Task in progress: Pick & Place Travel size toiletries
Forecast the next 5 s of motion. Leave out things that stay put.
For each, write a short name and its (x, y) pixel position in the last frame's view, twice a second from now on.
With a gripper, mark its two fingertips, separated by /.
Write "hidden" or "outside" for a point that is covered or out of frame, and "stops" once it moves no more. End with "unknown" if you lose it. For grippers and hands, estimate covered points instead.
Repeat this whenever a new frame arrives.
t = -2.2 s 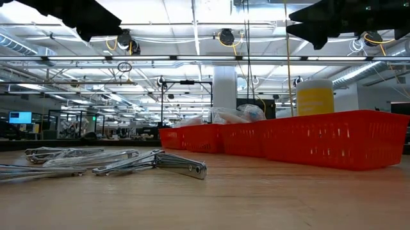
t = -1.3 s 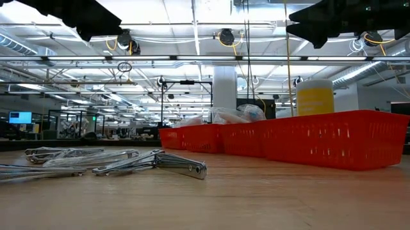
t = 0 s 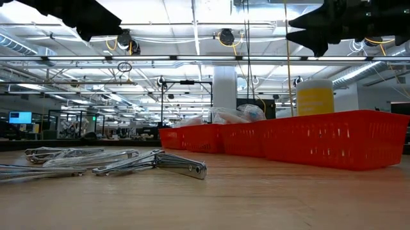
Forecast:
plastic-wrapped nail clipper: (64, 153) (64, 153) (64, 153) (64, 153) (58, 153) (80, 129) (109, 99) (156, 64) (228, 22) (238, 27) (238, 27)
robot's left gripper: (125, 30)/(123, 21) (131, 7)/outside (129, 26)/(127, 14) (83, 108)/(88, 102) (47, 154)/(55, 154) (32, 164)/(41, 166) (54, 154)/(55, 154) (163, 46)/(164, 45) (225, 27)/(226, 26) (239, 28)/(240, 26) (240, 26)/(240, 23)
robot's right gripper: (290, 17)/(286, 27) (292, 17)/(288, 27) (292, 18)/(288, 27) (289, 24)/(286, 33) (287, 28)/(284, 37) (287, 28)/(284, 37) (286, 30)/(283, 39) (276, 33)/(272, 43) (260, 21)/(253, 33) (236, 20)/(232, 32) (235, 21)/(234, 24)

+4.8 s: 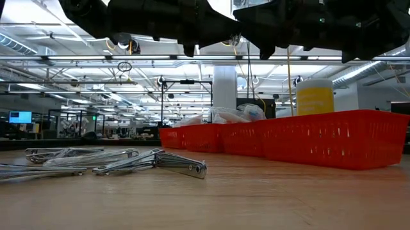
plastic-wrapped nail clipper: (238, 27) (238, 26) (263, 8) (337, 67) (337, 81) hidden hidden hidden hidden hidden hidden
silver nail clipper: (59, 156) (59, 156) (59, 156) (59, 156) (59, 156) (59, 156) (59, 156) (71, 155) (76, 154) (78, 150) (143, 71)
robot's left gripper: (239, 27)/(240, 25) (239, 32)/(240, 27) (205, 53)/(212, 38) (152, 96)/(162, 92) (157, 93)/(167, 88) (144, 103)/(150, 95) (72, 125)/(71, 118) (60, 159)/(60, 165) (35, 164)/(37, 169) (45, 163)/(45, 163) (100, 91)/(100, 92)
robot's right gripper: (236, 20)/(233, 28) (235, 22)/(234, 24) (258, 1)/(255, 4) (329, 67)/(326, 71) (335, 76)/(325, 86) (334, 65)/(316, 82) (327, 68)/(310, 81) (323, 68)/(307, 81) (323, 69)/(308, 81) (324, 69)/(308, 82) (318, 66)/(303, 78)

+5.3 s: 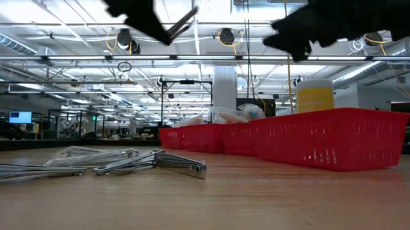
silver nail clipper: (181, 24) hidden (224, 1) hidden hidden hidden (241, 10) (284, 51) (327, 91) hidden hidden
robot's left gripper: (168, 44)/(169, 45) (218, 5)/(219, 4) (221, 13)/(222, 12) (222, 12)/(223, 11) (225, 10)/(227, 9) (229, 4)/outside (209, 24)/(211, 16) (195, 53)/(197, 48) (197, 58)/(200, 55) (197, 59)/(201, 56) (158, 83)/(159, 80)
robot's right gripper: (274, 31)/(266, 43) (242, 2)/(236, 20) outside/(220, 8) outside/(220, 1) outside outside outside (296, 42)/(296, 42) (318, 94)/(317, 94) (321, 81)/(308, 94) (315, 67)/(299, 83)

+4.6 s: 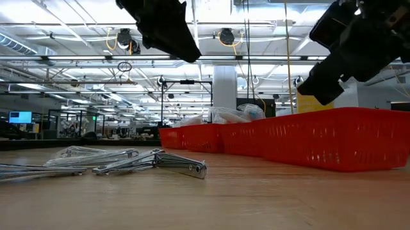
plastic-wrapped nail clipper: (81, 153) (81, 153) (81, 153) (82, 154) (83, 154) (85, 153) (161, 44) (218, 8) (240, 11) (247, 14) (247, 15)
robot's left gripper: (196, 60)/(200, 56) (143, 87)/(145, 84) (89, 126)/(95, 126) (87, 158)/(82, 160) (87, 162)/(82, 164) (84, 160)/(83, 160) (160, 54)/(160, 53) outside (253, 2)/(254, 0) (254, 6)/(255, 4) (253, 10)/(256, 3)
robot's right gripper: (317, 75)/(303, 90) (315, 67)/(298, 83) (316, 68)/(298, 82) (316, 68)/(298, 82) (315, 68)/(298, 82) (315, 68)/(298, 82) (297, 56)/(284, 68) outside/(266, 12) outside/(247, 17) (253, 1)/(248, 10) (251, 5)/(250, 7)

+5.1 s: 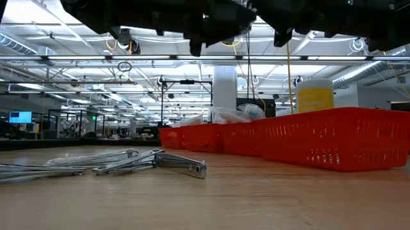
plastic-wrapped nail clipper: (247, 15) (268, 44) (290, 72) (312, 100) (311, 109) (311, 114) stops
plastic-wrapped nail clipper: (92, 159) (92, 159) (92, 159) (92, 159) (92, 159) (92, 159) (86, 158) (76, 156) (74, 156) (92, 154) (134, 114)
robot's left gripper: (251, 19)/(255, 10) (204, 50)/(213, 44) (134, 121)/(143, 124) (141, 122)/(150, 123) (128, 134)/(132, 130) (107, 135)/(103, 124) (90, 177)/(85, 184) (70, 176)/(64, 186) (38, 166)/(20, 177) (57, 174)/(50, 178) (86, 153)/(85, 154)
robot's right gripper: (251, 5)/(250, 8) (260, 13)/(258, 16) (328, 73)/(325, 77) (330, 72)/(317, 87) (316, 59)/(299, 78) stops

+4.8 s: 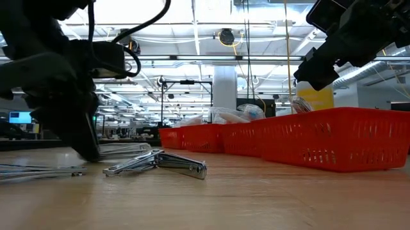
plastic-wrapped nail clipper: (115, 152) (161, 57) (218, 16) (225, 19) (226, 20) (280, 40) (333, 59) hidden hidden hidden hidden
robot's left gripper: (75, 175)/(74, 175) (145, 70)/(145, 70) (207, 24)/(207, 24) (216, 24)/(216, 24) (216, 26)/(216, 26) (199, 68)/(203, 60) (184, 91)/(191, 81) stops
robot's right gripper: (316, 60)/(299, 77) (294, 48)/(282, 62) (261, 19)/(255, 33) (231, 12)/(224, 29) (222, 22)/(221, 24) (227, 27)/(226, 28) (323, 64)/(321, 66) (341, 100)/(333, 106) (359, 49)/(332, 77) (374, 76)/(346, 106) (295, 101)/(287, 118)

